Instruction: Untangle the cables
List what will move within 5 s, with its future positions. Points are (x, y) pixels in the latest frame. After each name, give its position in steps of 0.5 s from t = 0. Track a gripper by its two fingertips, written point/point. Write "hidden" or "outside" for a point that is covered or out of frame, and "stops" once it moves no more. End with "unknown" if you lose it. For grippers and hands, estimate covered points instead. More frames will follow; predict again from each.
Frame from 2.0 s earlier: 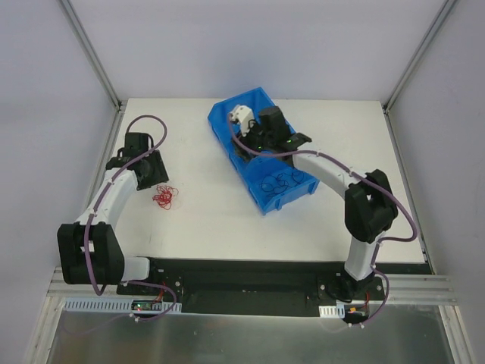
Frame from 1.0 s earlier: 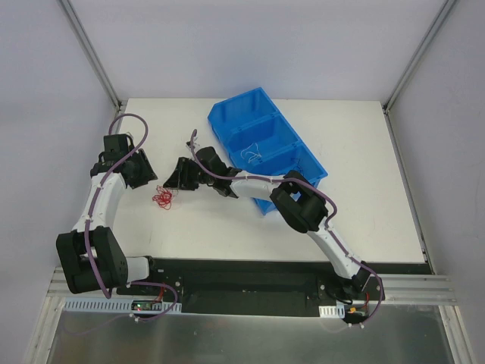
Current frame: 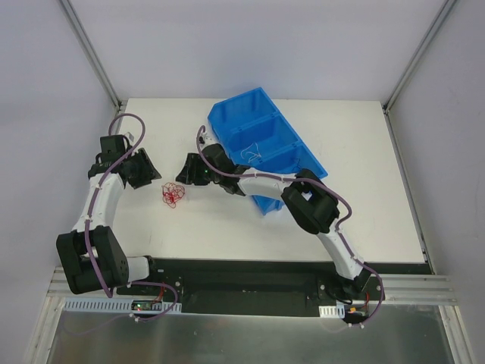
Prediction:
white cable: (174, 193) (174, 193) (172, 195) (175, 194) (176, 195) (176, 196) (177, 195) (183, 185) (203, 159) (247, 165) (266, 140)
robot's left gripper: (151, 180)/(160, 175) (152, 182)/(164, 175) (155, 182)/(166, 175) (155, 181)/(165, 174) (162, 189)/(168, 184) (169, 208)/(173, 203) (169, 207)/(173, 202) (170, 206)/(172, 204) (171, 205)/(172, 204) (168, 205)/(168, 203) (162, 201)/(170, 189)
robot's right gripper: (177, 179)/(186, 179) (179, 188)/(188, 190) (181, 196)/(185, 197) (181, 184)/(190, 184) (168, 174)/(179, 174) (166, 177)/(176, 178) (166, 180)/(174, 181) (177, 177)/(177, 177) (210, 128)/(210, 128) (259, 138)/(259, 138) (265, 115)/(265, 115)

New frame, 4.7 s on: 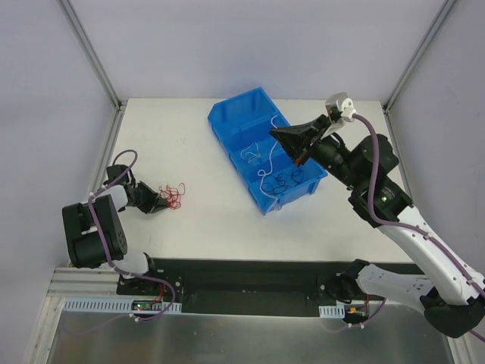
white cable: (268, 168) (264, 116) (261, 128) (259, 145) (252, 152) stops
red cable: (172, 196) (172, 196) (172, 196) (172, 196) (172, 196) (172, 196) (172, 194) (171, 186) (166, 187) (162, 189) (159, 184)
red cable: (171, 196) (171, 195) (171, 195) (171, 195) (171, 195) (171, 195) (171, 193) (172, 185) (168, 185) stops
robot's left gripper: (167, 205)/(169, 202) (155, 184)/(166, 173) (157, 181)/(167, 171) (158, 181)/(168, 172) (159, 182)/(168, 175) (166, 190)/(174, 184) (167, 188)/(172, 184) (163, 178)/(164, 178) (160, 175)/(161, 175) (159, 174)/(160, 173) (161, 170)/(162, 170)
robot's right gripper: (271, 129)/(271, 129) (261, 90)/(261, 90) (272, 94)/(272, 94) (266, 107)/(272, 107) (231, 113)/(241, 111) (174, 168)/(183, 168) (183, 165)/(193, 165) (169, 167)/(181, 166) (169, 172)/(179, 173) (167, 184)/(176, 184) (162, 189)/(165, 190)

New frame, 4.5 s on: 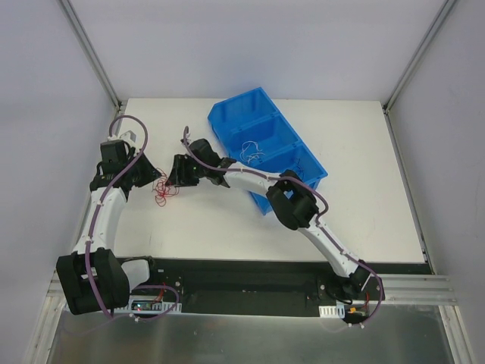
red cable: (162, 189) (159, 183) (167, 181) (183, 185) (183, 187) (182, 186) (171, 181) (146, 169) (131, 161) (134, 156) (143, 139)
red cable: (164, 187) (165, 186) (175, 179) (188, 171) (188, 174) (187, 174) (184, 171) (184, 170) (163, 199) (158, 226) (176, 202)
robot's left gripper: (159, 174)/(160, 173) (160, 169)/(162, 168) (118, 115)/(120, 115) (110, 107)/(113, 107) (162, 172)/(175, 163) (177, 181)/(180, 178) (162, 161)/(163, 161) (103, 148)/(105, 147) (90, 126)/(92, 125) (95, 94)/(96, 94) (103, 74)/(104, 73)
robot's right gripper: (167, 185)/(175, 185) (164, 190)/(165, 190) (178, 172)/(178, 172) (196, 172)/(198, 173) (189, 159)/(198, 159) (186, 170)/(196, 172) (187, 172)/(187, 172) (181, 156)/(181, 156) (194, 158)/(204, 159) (162, 167)/(169, 162) (170, 175)/(180, 174)

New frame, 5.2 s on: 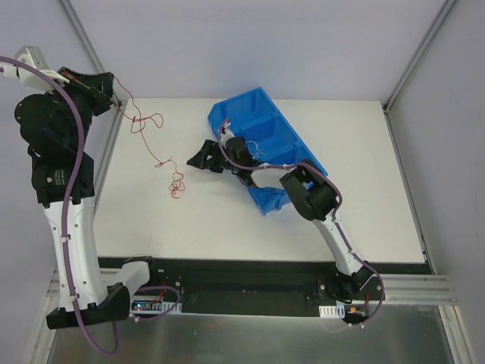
red cable: (145, 130) (146, 127) (147, 127) (128, 127) (64, 198) (108, 186) (150, 180) (164, 188) (175, 189) (179, 190) (184, 194)
red cable: (177, 183) (176, 185) (170, 190) (191, 182) (203, 173) (204, 168) (205, 159) (207, 152) (210, 134) (229, 123) (234, 124)
robot's left gripper: (108, 72)/(110, 72) (111, 69)/(113, 69) (113, 71)/(114, 70) (87, 77)/(89, 76) outside (105, 107)/(107, 106) (123, 146)/(124, 145) (147, 152)/(148, 152) (160, 155)/(161, 154) (167, 156)/(168, 155) (174, 160)/(175, 160)
robot's right gripper: (187, 163)/(200, 166) (173, 170)/(184, 176) (169, 178)/(177, 184) (189, 177)/(189, 177) (212, 162)/(212, 162) (199, 164)/(199, 164) (207, 139)/(207, 139) (203, 140)/(203, 140) (208, 119)/(208, 119) (225, 96)/(228, 95) (234, 114)/(246, 110)

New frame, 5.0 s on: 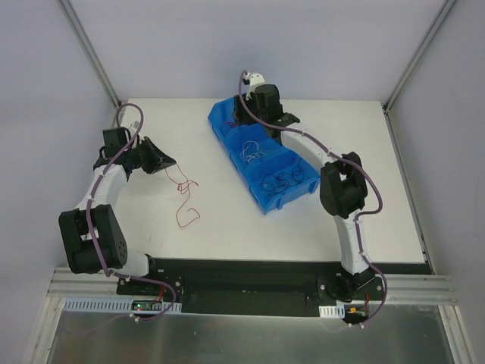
red cable: (184, 194) (185, 194) (183, 190) (182, 190) (187, 182) (203, 108) (230, 119) (247, 116) stops
robot's left gripper: (175, 160)/(176, 160) (178, 159)/(179, 159) (172, 153)/(173, 152) (171, 152)/(171, 151) (140, 147)/(156, 140) (135, 153)/(151, 144) (138, 151)/(153, 142) (141, 151)/(156, 143) (150, 152)/(166, 143) (187, 159)/(205, 154) (197, 152)/(217, 167)
robot's right gripper: (233, 115)/(246, 111) (195, 147)/(204, 135) (178, 177)/(184, 160) (170, 178)/(172, 173) (178, 165)/(178, 165) (204, 68)/(204, 68) (239, 82)/(240, 82) (237, 93)/(251, 89) (230, 90)/(249, 85) (251, 138)/(276, 132) (288, 193)/(315, 184)

